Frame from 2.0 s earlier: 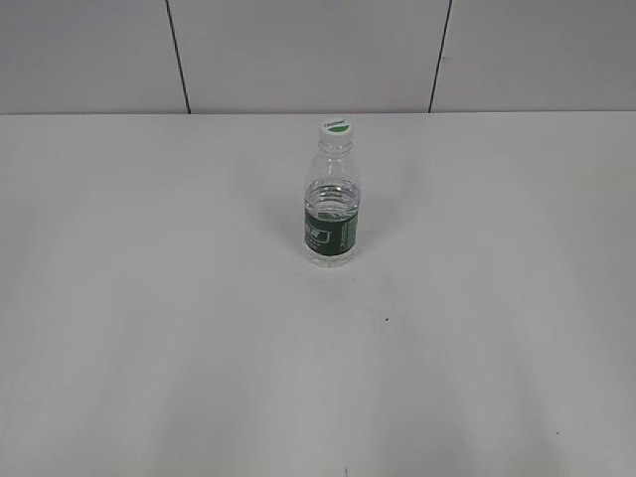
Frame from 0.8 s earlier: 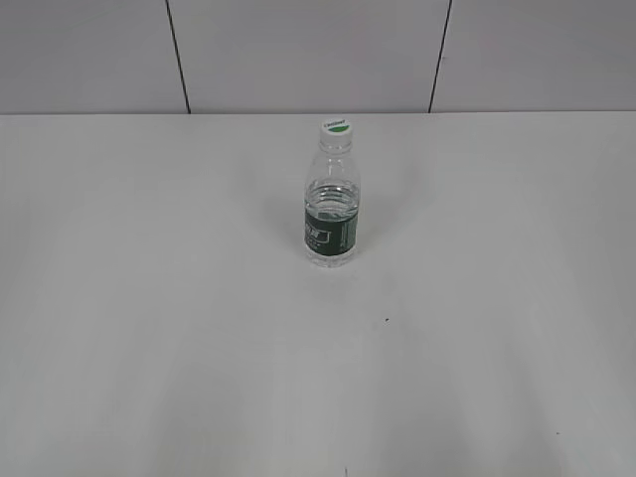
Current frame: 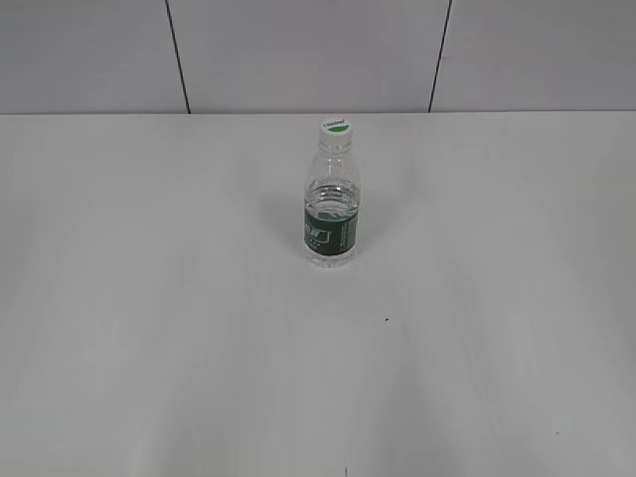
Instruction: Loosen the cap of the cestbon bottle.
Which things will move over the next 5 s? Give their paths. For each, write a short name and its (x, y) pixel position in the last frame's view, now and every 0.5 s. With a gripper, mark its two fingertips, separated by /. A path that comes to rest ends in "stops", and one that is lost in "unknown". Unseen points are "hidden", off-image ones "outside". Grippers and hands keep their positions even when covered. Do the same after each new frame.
robot's left gripper: outside outside outside (41, 78)/(94, 94) (172, 151)/(207, 172) (246, 177)/(268, 203) (294, 184)/(314, 214) (317, 207)/(335, 238) (323, 204)/(343, 232) (330, 200)/(353, 226) (332, 201)/(351, 222)
robot's right gripper: outside outside outside outside outside (508, 52)/(563, 36) (477, 38)/(526, 27) (407, 30)/(455, 15) (363, 51)/(408, 34) (353, 83)/(397, 68) (332, 91)/(376, 75)

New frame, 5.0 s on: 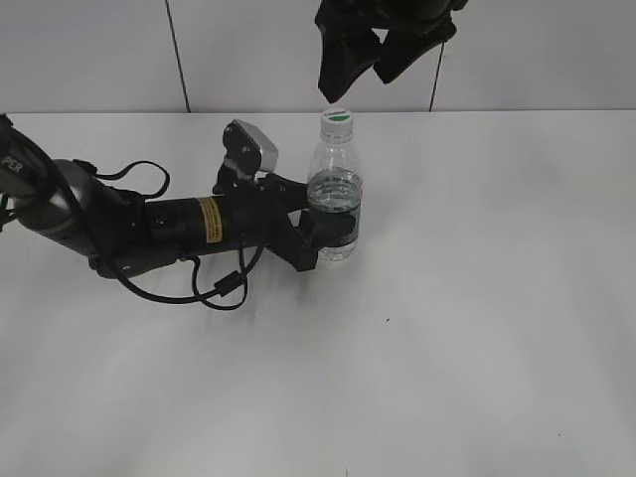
clear water bottle with green label: (334, 191) (335, 193) (335, 194) (335, 194) (335, 194) (335, 194) (335, 194) (334, 194) (332, 194) (315, 189) (294, 184)
robot's left gripper: (332, 201)/(351, 221) (334, 204)/(352, 224) (334, 204)/(352, 225) (334, 204)/(352, 224) (334, 204)/(352, 225) (335, 205)/(352, 226) (335, 205)/(352, 225) (334, 204)/(351, 225) (332, 204)/(349, 225) (316, 198)/(332, 219) (300, 198)/(314, 220)
robot's right gripper: (332, 91)/(376, 75) (318, 100)/(360, 82) (317, 122)/(355, 105) (319, 128)/(353, 113) (320, 135)/(351, 120) (334, 134)/(349, 119) (351, 134)/(340, 112) (354, 116)/(340, 93) (347, 94)/(347, 70) (407, 89)/(422, 74) (418, 210)/(434, 198)

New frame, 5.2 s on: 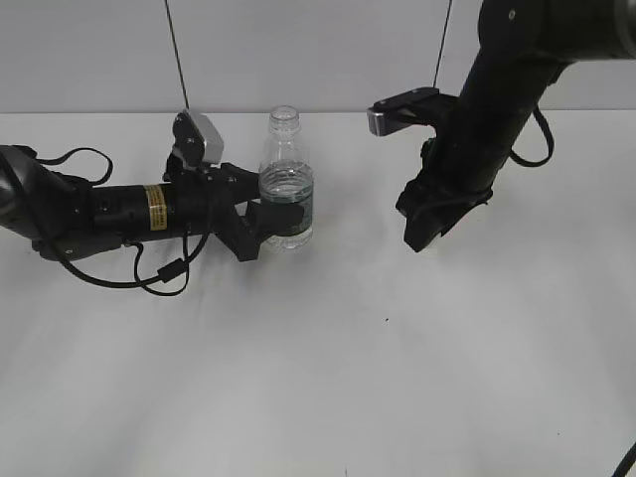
clear water bottle with green label: (286, 182) (280, 179) (279, 187) (275, 217) (273, 239) (274, 245) stops
robot's left gripper: (286, 193)/(301, 213) (280, 190)/(295, 211) (279, 203)/(292, 221) (276, 239)/(286, 262) (275, 259)/(283, 288) (277, 264)/(283, 294) (272, 281)/(278, 321) (234, 272)/(242, 313) (162, 190)/(180, 225) (91, 61)/(127, 99) outside
robot's right gripper: (415, 241)/(431, 229) (403, 278)/(418, 265) (403, 276)/(417, 262) (402, 274)/(416, 260) (405, 275)/(415, 258) (405, 282)/(416, 253) (403, 288)/(417, 251) (406, 292)/(419, 255) (405, 266)/(419, 228) (393, 156)/(415, 118) (476, 55)/(511, 9)

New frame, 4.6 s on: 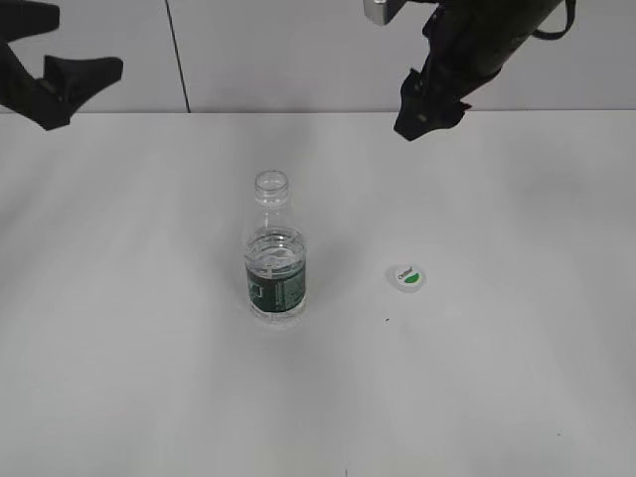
robot's left gripper: (68, 18)/(110, 56) outside outside outside outside outside outside outside outside stops
robot's right gripper: (407, 130)/(429, 90) (530, 41)/outside (631, 68)/outside outside outside outside outside outside outside outside outside

